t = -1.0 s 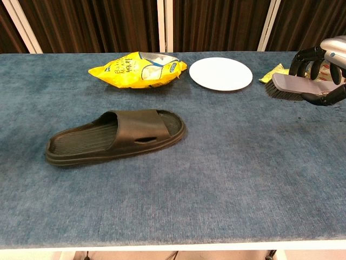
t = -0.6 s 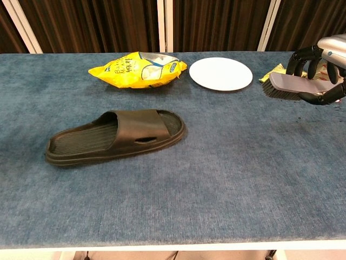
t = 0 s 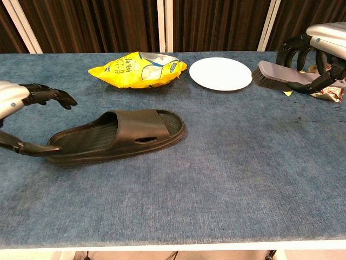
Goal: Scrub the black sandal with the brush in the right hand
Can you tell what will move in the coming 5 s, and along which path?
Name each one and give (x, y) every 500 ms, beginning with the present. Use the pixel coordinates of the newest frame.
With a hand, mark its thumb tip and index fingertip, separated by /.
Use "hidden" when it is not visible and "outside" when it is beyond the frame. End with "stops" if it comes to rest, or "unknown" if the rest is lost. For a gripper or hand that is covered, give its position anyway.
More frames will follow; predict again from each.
gray scrub brush: (293, 79) (245, 70) (200, 81) (172, 102) (160, 104) (146, 97) (139, 82) (164, 101) (159, 102) (157, 95) (158, 93)
left robot hand: (61, 149)/(76, 104) (78, 172)/(94, 128) (75, 172)/(91, 129) (75, 171)/(91, 129) (72, 172)/(90, 130) (69, 172)/(88, 130) (69, 172)/(87, 130) (70, 173)/(88, 131) (72, 172)/(90, 131) (71, 174)/(89, 132) (70, 174)/(88, 132)
right robot hand: (288, 84)/(278, 67) (240, 76)/(230, 58) (194, 88)/(183, 71) (166, 111)/(154, 96) (153, 111)/(141, 97) (142, 103)/(131, 89) (134, 90)/(123, 75) (159, 110)/(145, 96) (154, 110)/(140, 96) (150, 102)/(139, 88) (150, 100)/(140, 86)

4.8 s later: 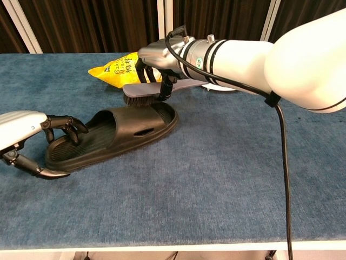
gray scrub brush: (161, 90) (153, 98) (148, 101) (152, 93) (170, 76) (238, 93) (273, 119) (272, 127) (273, 129) (272, 127) (272, 125)
left robot hand: (69, 174)/(88, 132) (70, 174)/(88, 132) (71, 174)/(88, 132) (70, 175)/(87, 133) (70, 174)/(88, 131) (57, 144)/(71, 99) (35, 118)/(45, 73) (26, 115)/(35, 71) (26, 116)/(35, 72) outside outside
right robot hand: (154, 97)/(144, 83) (146, 105)/(133, 90) (141, 108)/(128, 93) (144, 100)/(134, 86) (163, 84)/(152, 68) (233, 102)/(220, 87) (270, 129)/(256, 114) (268, 140)/(255, 124) (269, 144)/(256, 127) outside outside

